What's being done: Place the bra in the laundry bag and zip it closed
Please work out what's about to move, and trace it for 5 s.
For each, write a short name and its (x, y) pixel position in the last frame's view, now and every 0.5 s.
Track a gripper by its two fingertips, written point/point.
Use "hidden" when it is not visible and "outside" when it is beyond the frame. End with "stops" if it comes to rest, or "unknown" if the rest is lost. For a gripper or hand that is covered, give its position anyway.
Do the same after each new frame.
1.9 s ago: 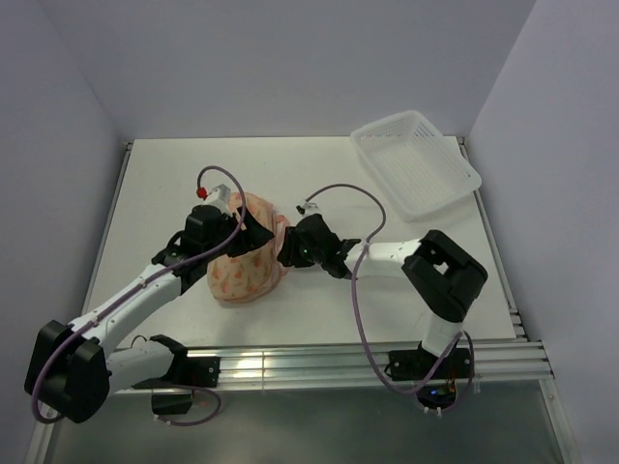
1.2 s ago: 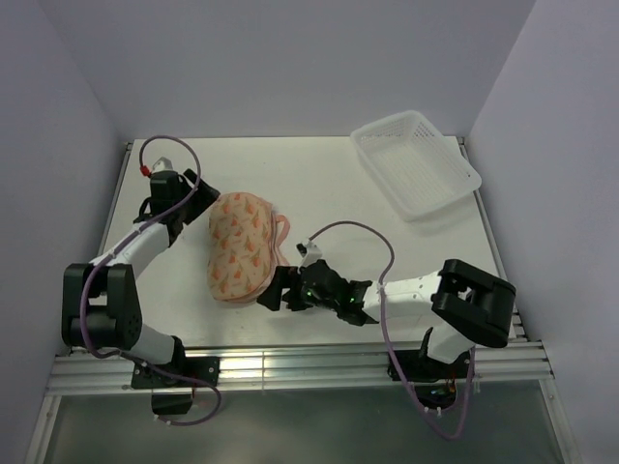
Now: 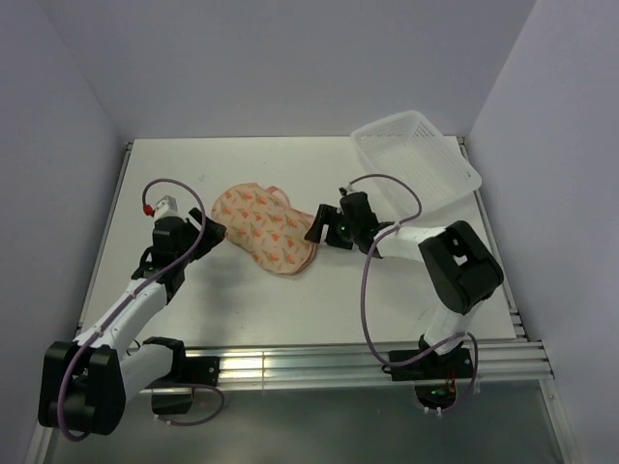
peach floral mesh laundry bag: (265, 228) (266, 227) (268, 227) (278, 226) (294, 230) (298, 232) (310, 227) (315, 226) (315, 234) (315, 239) (313, 240)
robot's left gripper: (204, 241)/(223, 228) (202, 233)/(219, 220) (209, 223)/(216, 217) (222, 231)/(222, 231) (252, 260)/(266, 248) (234, 260)/(255, 250) (238, 236)/(259, 230) (263, 231)/(263, 231) (265, 249)/(265, 249) (263, 251)/(263, 251) (264, 256)/(264, 256)
robot's right gripper: (305, 238)/(326, 243) (298, 275)/(321, 276) (288, 262)/(303, 269) (314, 228)/(327, 236) (308, 251)/(329, 255) (294, 272)/(312, 276) (294, 272)/(312, 275) (290, 263)/(312, 267) (287, 274)/(307, 281) (290, 264)/(306, 277) (297, 260)/(302, 264)

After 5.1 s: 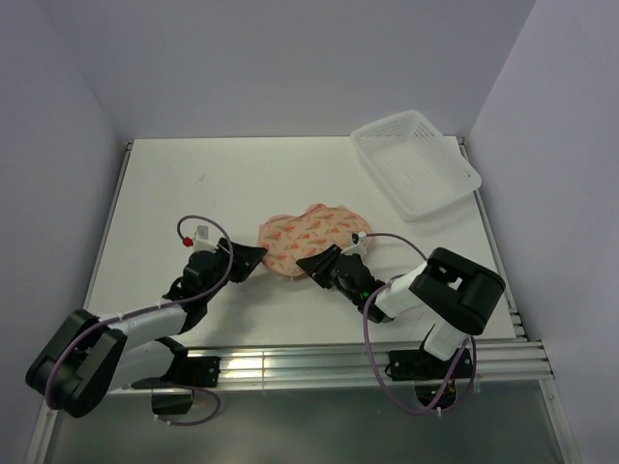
robot's left gripper: (261, 257)/(265, 249) (269, 285)/(270, 284) (276, 290)/(276, 290) (278, 277)/(278, 277) (271, 278)/(277, 275) (267, 283)/(271, 281) (273, 281)/(279, 280) (274, 273)/(274, 273) (269, 270)/(277, 268) (259, 270)/(269, 267) (280, 299)/(281, 299)

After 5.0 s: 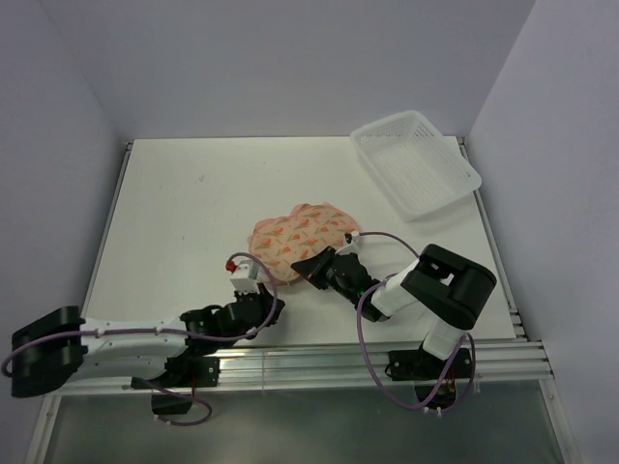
peach floral mesh laundry bag: (303, 243) (303, 243) (304, 243) (305, 243) (306, 244) (289, 243) (291, 240) (295, 238) (288, 239) (280, 243) (276, 246)
robot's left gripper: (281, 301)/(283, 301) (288, 288)/(299, 286) (288, 281)/(294, 280) (289, 280)/(289, 280) (277, 283)/(277, 283) (262, 290)/(262, 290) (298, 289)/(298, 289) (304, 292)/(304, 292) (293, 292)/(293, 292) (287, 291)/(303, 291) (256, 249)/(266, 244)
robot's right gripper: (293, 265)/(294, 265) (293, 265)/(294, 266) (294, 266)/(295, 266) (295, 266)/(295, 267) (298, 265)/(298, 265) (290, 260)/(300, 264) (295, 291)/(312, 298) (303, 281)/(306, 284) (313, 272)/(313, 272) (317, 260)/(327, 269) (312, 274)/(327, 278)

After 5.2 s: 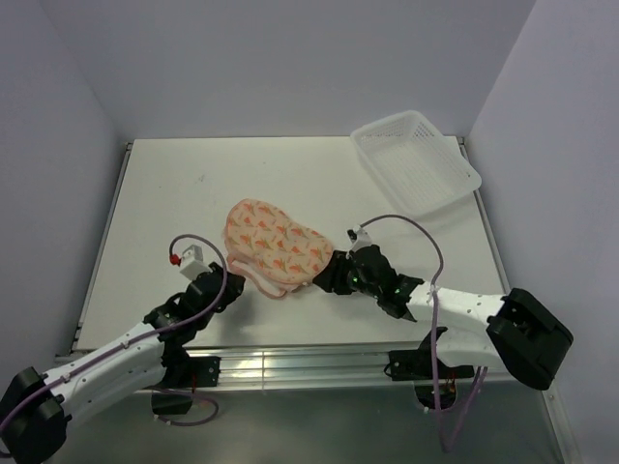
robot's left gripper: (236, 281)/(242, 277) (228, 282)/(238, 270) (236, 270)/(236, 270) (237, 266)/(237, 266) (237, 265)/(237, 264) (227, 273)/(232, 268) (226, 278)/(235, 268) (236, 273)/(237, 271) (231, 261)/(239, 255) (220, 273)/(233, 263) (228, 266)/(228, 266)
robot's right gripper: (314, 279)/(322, 280) (292, 265)/(298, 262) (261, 274)/(277, 260) (264, 271)/(273, 263) (266, 265)/(274, 257) (261, 273)/(271, 262) (268, 263)/(268, 263) (262, 260)/(262, 260) (263, 258)/(263, 258) (266, 258)/(266, 258) (268, 254)/(268, 254)

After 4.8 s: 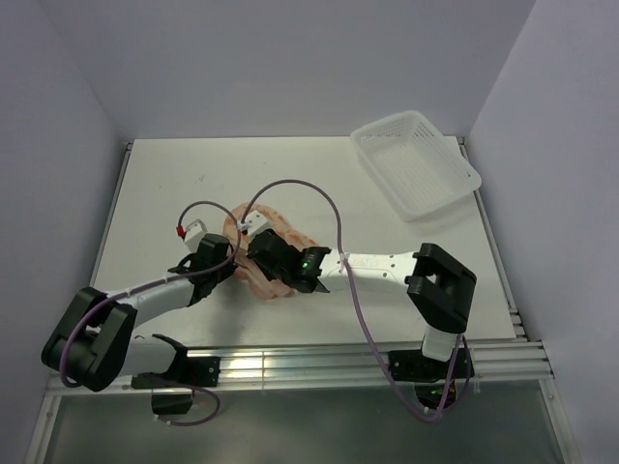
peach floral mesh laundry bag: (271, 251) (267, 245) (271, 221) (280, 240) (281, 254) (280, 257) (280, 257) (279, 259) (271, 249) (268, 237) (277, 249)
pink bra: (268, 258) (265, 250) (269, 225) (276, 244) (278, 260) (277, 263) (277, 263) (275, 265) (268, 253) (266, 237) (274, 251)
robot's left gripper: (229, 264)/(229, 264) (229, 224)/(229, 224) (228, 196)/(228, 196) (239, 224)/(239, 224) (241, 253)/(241, 253) (241, 250)/(241, 250) (242, 251)/(242, 251) (242, 251)/(242, 251) (239, 236)/(239, 236) (235, 214)/(235, 214) (237, 234)/(237, 234)
robot's right gripper: (266, 259)/(266, 259) (274, 242)/(274, 242) (280, 215)/(280, 215) (301, 231)/(301, 231) (284, 277)/(305, 267) (282, 284)/(294, 275) (284, 279)/(294, 271) (288, 273)/(288, 273) (286, 253)/(286, 253) (299, 239)/(299, 239) (305, 238)/(305, 238)

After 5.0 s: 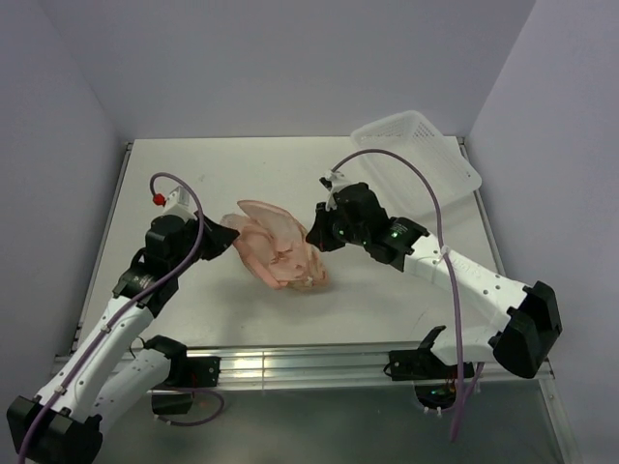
peach floral mesh laundry bag: (277, 247) (277, 270) (277, 270) (276, 269) (274, 269) (273, 267) (275, 265) (274, 266) (270, 276) (276, 277) (279, 278)
pink bra: (274, 249) (275, 275) (275, 274) (274, 273) (272, 272) (271, 271) (273, 269) (274, 268) hidden hidden hidden
robot's left gripper: (237, 232)/(237, 232) (226, 269)/(239, 262) (257, 281)/(258, 280) (301, 315)/(311, 316) (302, 313)/(314, 314) (303, 311)/(314, 310) (302, 305)/(307, 305) (302, 305)/(302, 305) (273, 308)/(273, 308) (295, 301)/(295, 301) (305, 305)/(305, 305)
robot's right gripper: (307, 239)/(307, 239) (277, 287)/(299, 273) (324, 301)/(343, 303) (314, 294)/(329, 300) (318, 295)/(322, 297) (318, 293)/(318, 293) (318, 293)/(318, 293) (321, 293)/(321, 293) (330, 275)/(330, 275) (310, 300)/(331, 303) (308, 289)/(315, 292)

